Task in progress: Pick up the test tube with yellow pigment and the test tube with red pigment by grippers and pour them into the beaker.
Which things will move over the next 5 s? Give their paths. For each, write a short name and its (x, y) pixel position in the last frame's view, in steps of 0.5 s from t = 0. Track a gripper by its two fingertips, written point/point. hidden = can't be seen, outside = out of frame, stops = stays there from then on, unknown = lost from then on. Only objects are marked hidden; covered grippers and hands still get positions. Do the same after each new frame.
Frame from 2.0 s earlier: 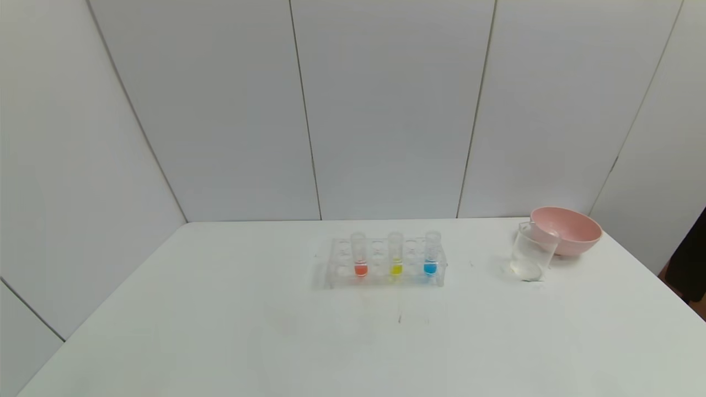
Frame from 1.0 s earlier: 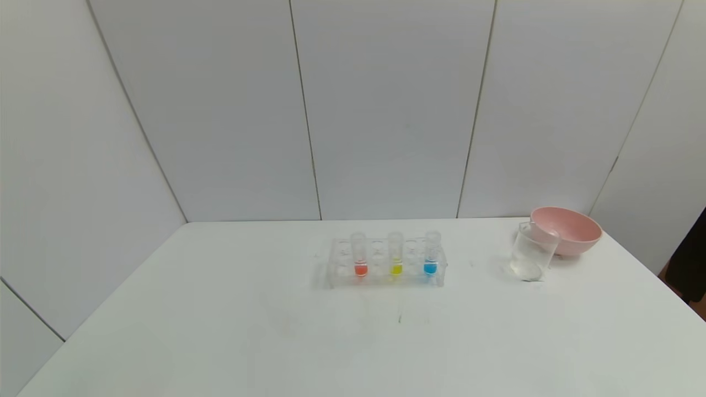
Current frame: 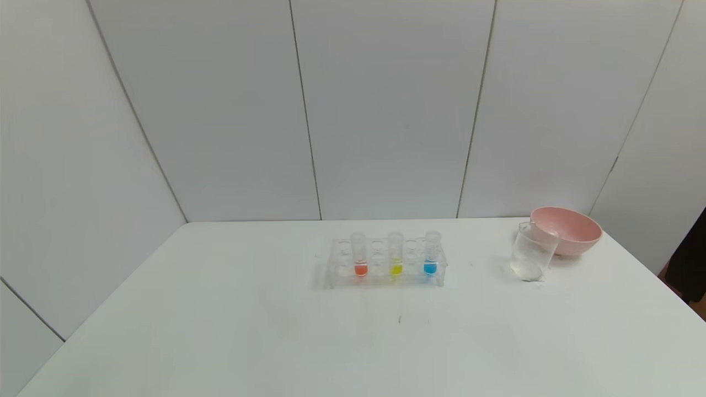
robot's right gripper: outside (702, 364)/outside (598, 301)/(652, 287) (513, 300)/(564, 283) (436, 300)/(495, 287) (373, 284)/(434, 272) (335, 279)/(391, 268) (322, 271)/(373, 262) (329, 258)/(377, 251) (334, 248)/(379, 243) (336, 249)/(379, 244)

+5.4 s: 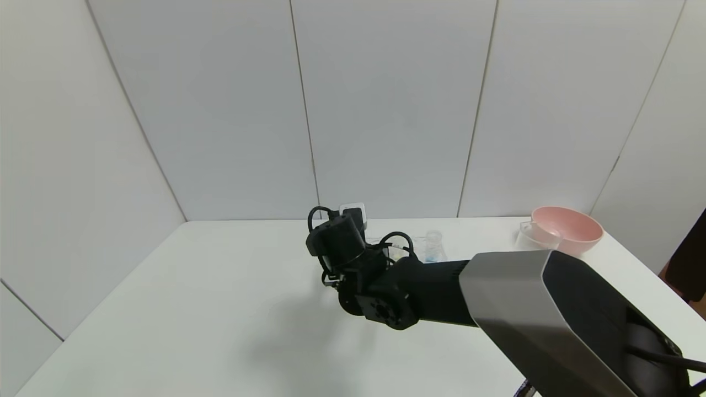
test tube with red pigment: hidden hidden hidden hidden hidden hidden hidden (480, 249) (538, 237) (592, 227) (606, 229)
robot's right gripper: (347, 249)/(368, 247) (352, 249)/(364, 248) (352, 244)/(364, 243) (349, 215)/(363, 214) (353, 212)/(367, 210) (363, 237)/(377, 233) (404, 256)/(417, 249) (478, 241)/(489, 235) (557, 232)/(566, 225) (583, 224)/(592, 216) (605, 230)/(612, 222)

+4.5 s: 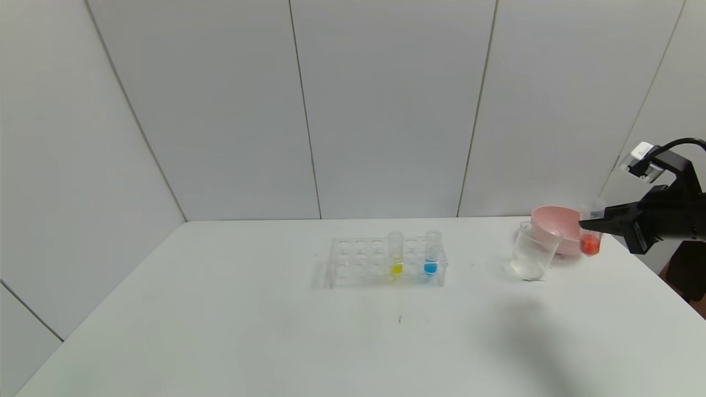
test tube with red pigment: (591, 227) (605, 229) (613, 227) (608, 224) (596, 224) (593, 223) (591, 222) (588, 219) (587, 213) (586, 208) (586, 203)
robot's right gripper: (582, 223)/(590, 216) (605, 230)/(611, 221) (600, 226)/(606, 217) (601, 224)/(606, 214) (584, 225)/(587, 215) (575, 225)/(579, 214) (578, 225)/(580, 214) (576, 223)/(577, 212) (575, 216)/(574, 204) (575, 215)/(574, 203) (583, 208)/(578, 196)

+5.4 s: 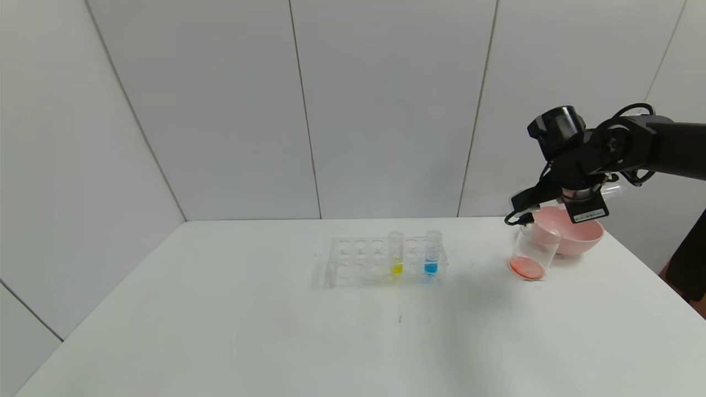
test tube with red pigment: (586, 198) (592, 203) (599, 207) (584, 203) (569, 198) (597, 184) (594, 181) (591, 194) (586, 204) (574, 223) (569, 232)
robot's right gripper: (580, 205)/(575, 193) (582, 201)/(577, 189) (584, 214)/(584, 201) (558, 218)/(567, 209) (559, 196)/(570, 191) (590, 176)/(603, 174) (592, 169)/(605, 169) (586, 188)/(598, 189) (581, 198)/(593, 199) (575, 201)/(596, 201) (571, 195)/(605, 196)

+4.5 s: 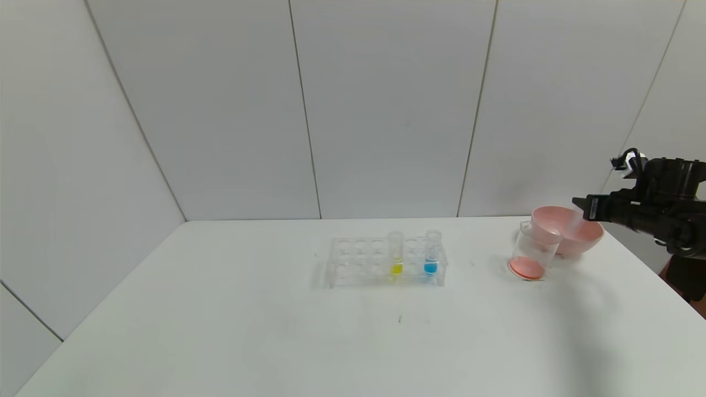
robot's right gripper: (575, 201)/(597, 201) (571, 194)/(606, 194) (561, 194)/(604, 193) (529, 210)/(583, 211) (501, 255)/(563, 253) (447, 279)/(515, 275) (387, 273)/(452, 268) (369, 264)/(423, 260) (367, 249)/(415, 243) (370, 245)/(416, 240) (372, 245)/(417, 241)

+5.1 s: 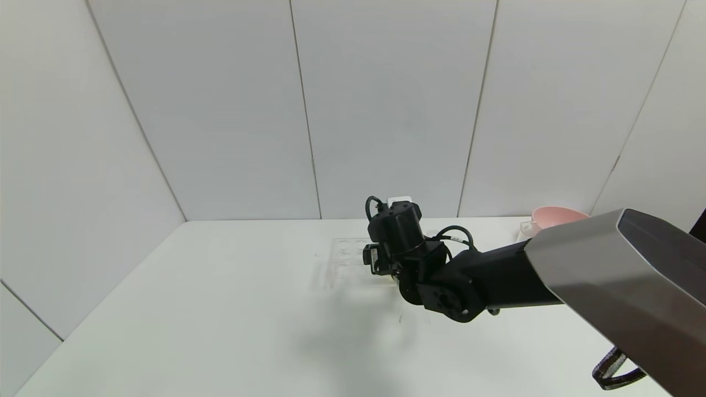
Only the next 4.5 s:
test tube with yellow pigment: (396, 256) (396, 256) (396, 256) (396, 255) (398, 248) (403, 233) (406, 233) hidden hidden (610, 238)
robot's right gripper: (373, 246)/(418, 242) (378, 244)/(417, 242) (393, 243)/(406, 243) (394, 244)/(406, 243) (395, 233)/(408, 232) (396, 220)/(410, 219) (401, 224)/(415, 223) (430, 252)/(444, 247) (513, 238)/(525, 233) (578, 234)/(589, 228)

